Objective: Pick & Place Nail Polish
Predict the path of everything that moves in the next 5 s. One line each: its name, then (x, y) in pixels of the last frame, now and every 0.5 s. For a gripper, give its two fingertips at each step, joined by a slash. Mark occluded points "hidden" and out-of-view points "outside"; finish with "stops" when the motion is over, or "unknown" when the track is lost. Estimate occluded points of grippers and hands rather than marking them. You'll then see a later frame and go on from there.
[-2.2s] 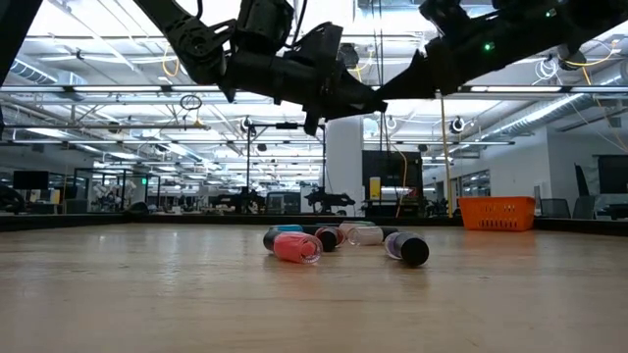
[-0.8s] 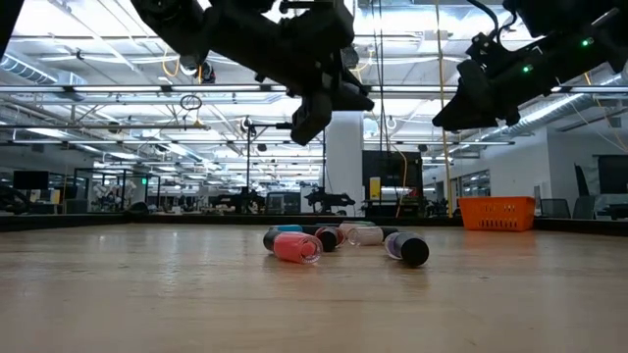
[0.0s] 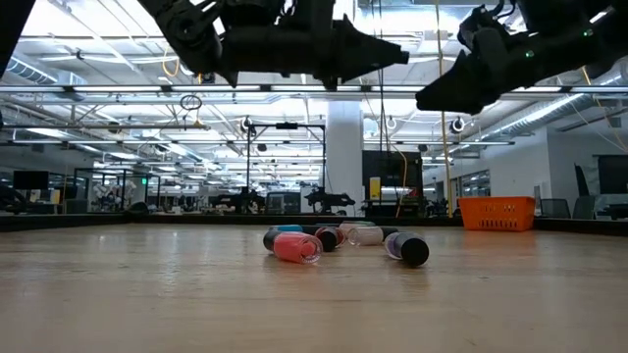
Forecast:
robot's left gripper: (398, 54)/(399, 51) (385, 84)/(387, 76) (387, 87)/(388, 80) (403, 74)/(404, 66) (434, 73)/(435, 65) (428, 66)/(428, 57) (431, 57)/(430, 37) (425, 71)/(424, 34) (405, 93)/(406, 61) (396, 105)/(397, 77) (412, 103)/(414, 74)
robot's right gripper: (416, 98)/(418, 105) (406, 121)/(404, 118) (391, 93)/(393, 87) (388, 81)/(388, 77) (382, 85)/(385, 79) (385, 80)/(387, 74) (387, 82)/(389, 79) (387, 82)/(389, 79) (390, 74)/(392, 71) (425, 115)/(429, 114) (474, 168)/(482, 168)

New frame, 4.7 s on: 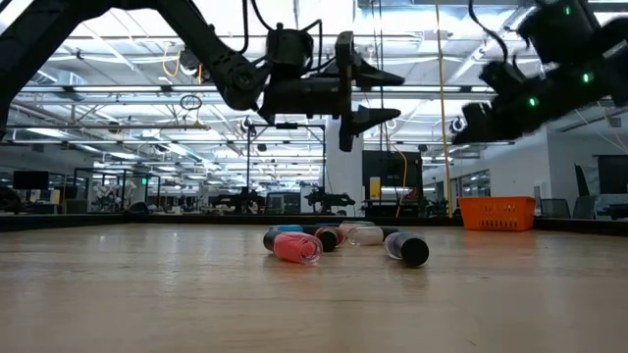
pale pink nail polish bottle: (373, 235) (373, 235) (373, 235) (373, 235) (373, 235) (373, 235) (373, 235) (364, 235) (375, 227) (394, 175) (401, 144)
robot's left gripper: (403, 108)/(405, 79) (415, 103)/(419, 74) (416, 102)/(421, 74) (406, 142)/(414, 120) (402, 146)/(409, 125) (363, 61)/(368, 41) (321, 67)/(330, 54) (321, 67)/(331, 53) (319, 76)/(329, 62) (327, 93)/(338, 80) (345, 128)/(360, 113)
robot's right gripper: (454, 140)/(461, 139) (478, 171)/(486, 171) (469, 165)/(490, 167) (443, 123)/(450, 135) (442, 98)/(431, 115) (402, 167)/(385, 179) (394, 232)/(375, 233) (393, 252)/(381, 250) (396, 240)/(390, 240) (417, 173)/(413, 172) (418, 147)/(417, 142)

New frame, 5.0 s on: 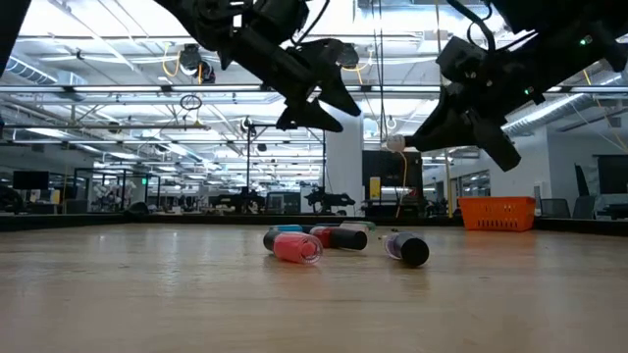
pale pink nail polish bottle: (401, 142) (400, 131) (386, 91) (382, 70) (381, 66) (382, 68) (389, 79) (409, 94) (455, 112) (487, 129) (494, 157)
robot's left gripper: (345, 128)/(360, 113) (369, 100)/(381, 71) (381, 82)/(392, 51) (384, 76)/(395, 44) (385, 74)/(396, 42) (385, 74)/(396, 43) (381, 78)/(393, 50) (377, 83)/(389, 58) (374, 90)/(387, 67) (371, 93)/(385, 71) (371, 94)/(385, 72)
robot's right gripper: (419, 145)/(417, 141) (416, 133)/(416, 129) (403, 97)/(403, 92) (396, 79)/(397, 75) (394, 73)/(395, 69) (394, 73)/(395, 69) (405, 89)/(406, 85) (418, 99)/(419, 95) (474, 122)/(477, 120) (487, 134)/(491, 134) (502, 172)/(506, 171)

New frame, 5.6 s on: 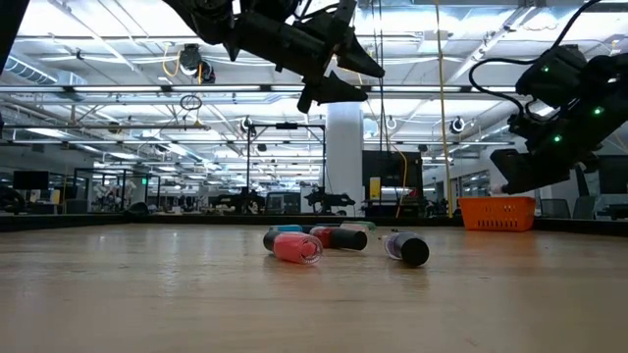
green nail polish bottle: (360, 227) (360, 227) (360, 227) (360, 227) (360, 227) (362, 226) (373, 226) (383, 228) stops
robot's left gripper: (370, 95)/(384, 73) (369, 94)/(384, 74) (370, 90)/(384, 70) (347, 131)/(362, 117) (348, 199)/(367, 192) (336, 216)/(354, 216) (354, 217)/(369, 218) (367, 192)/(381, 192) (366, 145)/(380, 141) (363, 151)/(376, 147) (364, 151)/(377, 147)
robot's right gripper: (511, 188)/(519, 187) (482, 172)/(497, 171) (439, 110)/(438, 123) (427, 131)/(428, 141) (426, 129)/(427, 139) (427, 131)/(427, 141) (427, 131)/(427, 141) (428, 157)/(428, 163) (397, 220)/(398, 219) (388, 247)/(391, 244) (387, 244)/(391, 240)

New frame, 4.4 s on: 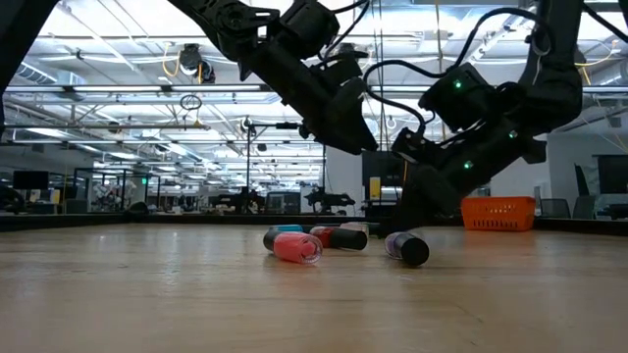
green nail polish bottle: (383, 228) (383, 228) (383, 228) (383, 228) (384, 228) (386, 227) (389, 227) (397, 196) (397, 136) (390, 112) (392, 98)
robot's left gripper: (363, 151)/(376, 147) (364, 151)/(377, 147) (364, 150)/(377, 146) (365, 149)/(379, 145) (367, 148)/(380, 143) (368, 147)/(381, 142) (367, 148)/(381, 142) (368, 149)/(384, 138) (386, 133)/(402, 111) (398, 117)/(414, 91) (403, 110)/(418, 82)
robot's right gripper: (388, 247)/(390, 244) (387, 244)/(391, 241) (379, 235)/(383, 231) (377, 234)/(380, 232) (374, 238)/(377, 235) (379, 248)/(380, 245) (384, 248)/(384, 246) (417, 197)/(417, 194) (405, 140)/(405, 137) (399, 116)/(400, 112) (398, 103)/(399, 100)

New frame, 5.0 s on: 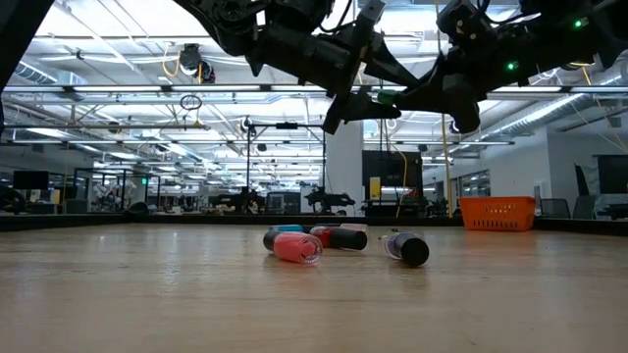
green nail polish bottle: (392, 98) hidden hidden hidden hidden hidden (382, 111) (376, 115) (376, 115) hidden hidden
robot's left gripper: (403, 110)/(418, 82) (403, 109)/(416, 84) (406, 103)/(409, 96) (404, 104)/(407, 100) (404, 108)/(406, 108) (392, 130)/(392, 130) (381, 118)/(380, 117) (375, 123)/(375, 122) (374, 123)/(374, 122) (380, 120)/(384, 113) (382, 78)/(396, 66)
robot's right gripper: (398, 103)/(399, 100) (398, 103)/(399, 100) (399, 107)/(400, 103) (398, 111)/(402, 105) (400, 116)/(405, 110) (392, 128)/(392, 129) (375, 140)/(375, 142) (359, 139)/(360, 142) (359, 137)/(359, 138) (359, 137)/(359, 138) (385, 179)/(386, 179)

